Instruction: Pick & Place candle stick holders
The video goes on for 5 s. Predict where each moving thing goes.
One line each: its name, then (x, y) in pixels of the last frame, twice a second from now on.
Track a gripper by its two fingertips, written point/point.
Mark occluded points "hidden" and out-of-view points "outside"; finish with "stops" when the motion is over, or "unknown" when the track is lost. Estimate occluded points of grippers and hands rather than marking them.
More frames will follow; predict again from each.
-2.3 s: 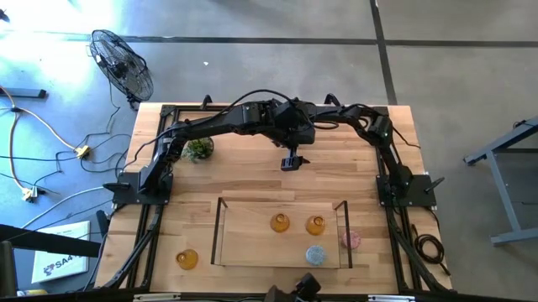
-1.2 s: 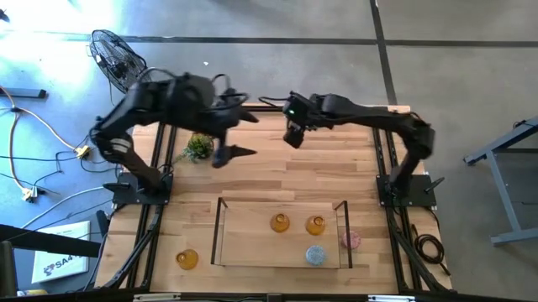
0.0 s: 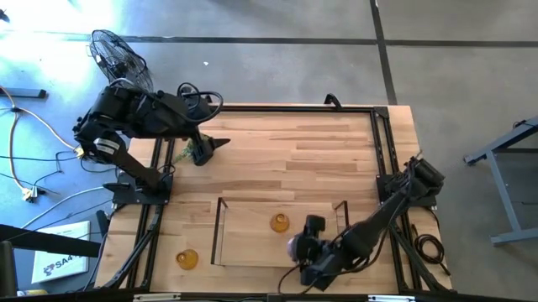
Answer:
robot's left gripper: (220, 112)/(230, 139) (219, 113)/(229, 140) (217, 116)/(228, 142) (221, 123)/(231, 149) (220, 125)/(231, 151) (217, 130)/(227, 158) (195, 180)/(188, 214) (183, 226)/(170, 254) (185, 234)/(176, 262) (180, 241)/(183, 268) (173, 237)/(182, 260)
robot's right gripper: (292, 258)/(294, 238) (282, 258)/(285, 239) (285, 266)/(288, 248) (280, 266)/(285, 244) (277, 259)/(281, 236) (266, 271)/(267, 244) (277, 269)/(280, 241) stops

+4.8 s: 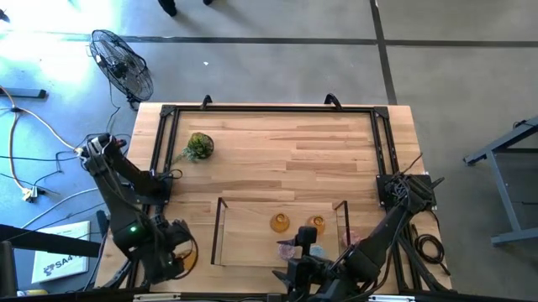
amber glass candle holder: (187, 259) (187, 259) (187, 258) (188, 255) (190, 252) (192, 249) hidden (197, 230) (220, 216) (246, 209) (252, 209)
robot's left gripper: (172, 239)/(180, 262) (175, 243)/(183, 265) (177, 241)/(184, 263) (177, 243)/(184, 264) (180, 242)/(186, 259) (183, 246)/(185, 254) (183, 245)/(185, 254) (185, 227)/(187, 237) (219, 202)/(218, 211) (249, 202)/(247, 210) (251, 196)/(250, 205)
robot's right gripper: (273, 270)/(277, 242) (273, 270)/(277, 242) (273, 270)/(277, 242) (272, 271)/(276, 243) (272, 271)/(276, 243) (272, 271)/(276, 243) (271, 272)/(275, 243) (276, 277)/(279, 248) (277, 275)/(281, 247) (283, 272)/(289, 245) (305, 270)/(315, 244)

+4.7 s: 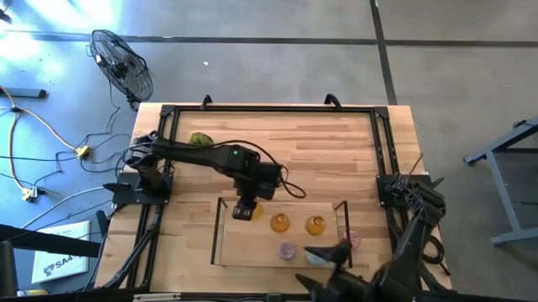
amber glass candle holder: (253, 211) (251, 208) hidden hidden (246, 217) stops
robot's left gripper: (255, 201)/(252, 210) (252, 197)/(252, 205) (250, 204)/(249, 212) (249, 200)/(249, 208) (247, 207)/(246, 216) (248, 210)/(247, 220) (247, 214)/(246, 224) (247, 214)/(246, 224) (246, 214)/(245, 229) (245, 213)/(243, 233) (251, 208)/(246, 230)
robot's right gripper: (295, 271)/(304, 246) (306, 269)/(316, 242) (305, 267)/(315, 241) (304, 266)/(313, 240) stops

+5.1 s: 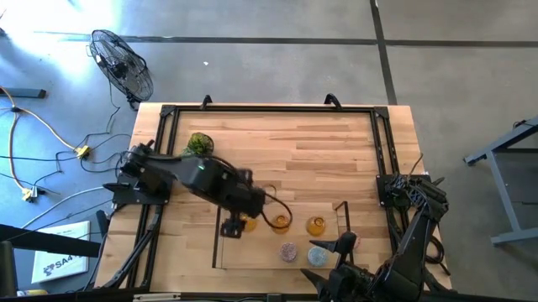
robot's left gripper: (251, 198)/(246, 222) (230, 160)/(227, 187) (219, 152)/(217, 179) (222, 160)/(220, 186) (224, 147)/(225, 173) (221, 142)/(222, 167) (246, 142)/(244, 168) (258, 141)/(256, 165) (261, 140)/(262, 164) (263, 145)/(263, 169) (263, 150)/(263, 173)
robot's right gripper: (301, 267)/(310, 240) (298, 266)/(305, 241) (285, 260)/(293, 234) (316, 249)/(322, 223) (359, 233)/(360, 207) (371, 231)/(376, 210) (369, 234)/(370, 214) (359, 247)/(356, 227) (354, 250)/(351, 231) (352, 251)/(349, 233) (351, 252)/(349, 235)

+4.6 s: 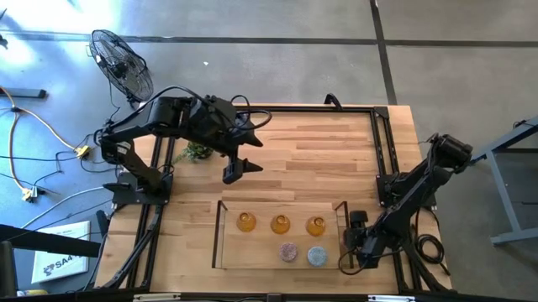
pink glass candle holder: (351, 240) hidden hidden hidden hidden hidden (346, 247) (342, 245) stops
robot's left gripper: (263, 146)/(263, 169) (264, 151)/(263, 174) (264, 152)/(263, 175) (273, 161)/(270, 186) (293, 172)/(292, 194) (320, 201)/(318, 215) (339, 226)/(332, 238) (341, 241)/(331, 252) (344, 230)/(335, 243) (343, 227)/(334, 240) (345, 235)/(333, 245)
robot's right gripper: (352, 251)/(348, 233) (351, 252)/(350, 235) (359, 247)/(359, 230) (373, 245)/(375, 227) (369, 247)/(370, 227) (362, 251)/(360, 229) (346, 261)/(340, 238) (342, 257)/(336, 234) stops

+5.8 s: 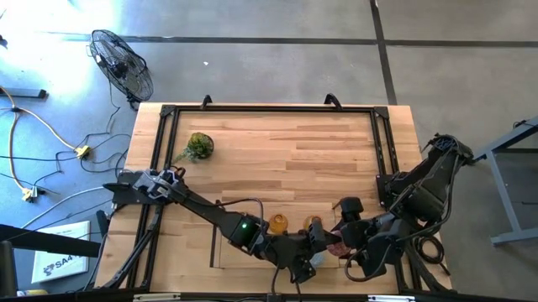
pink glass candle holder: (339, 243) (337, 239) (326, 229) (299, 226) (281, 249) (271, 274) (266, 290) (265, 297) (265, 298) (261, 288) (255, 273)
robot's left gripper: (342, 238)/(336, 243) (341, 233)/(335, 239) (334, 228)/(329, 233) (295, 221)/(296, 226) (279, 244)/(282, 250) (270, 274)/(273, 279) (265, 293)/(267, 297) (264, 298)/(267, 300) (265, 299)/outside (262, 295)/(263, 299) (262, 269)/(261, 276)
robot's right gripper: (339, 256)/(332, 234) (338, 260)/(328, 230) (349, 240)/(343, 209) (361, 237)/(353, 205) (359, 248)/(352, 215) (352, 256)/(347, 223) (346, 263)/(342, 229) (343, 265)/(340, 232) (342, 266)/(339, 233) (337, 273)/(334, 240) (331, 270)/(330, 237)

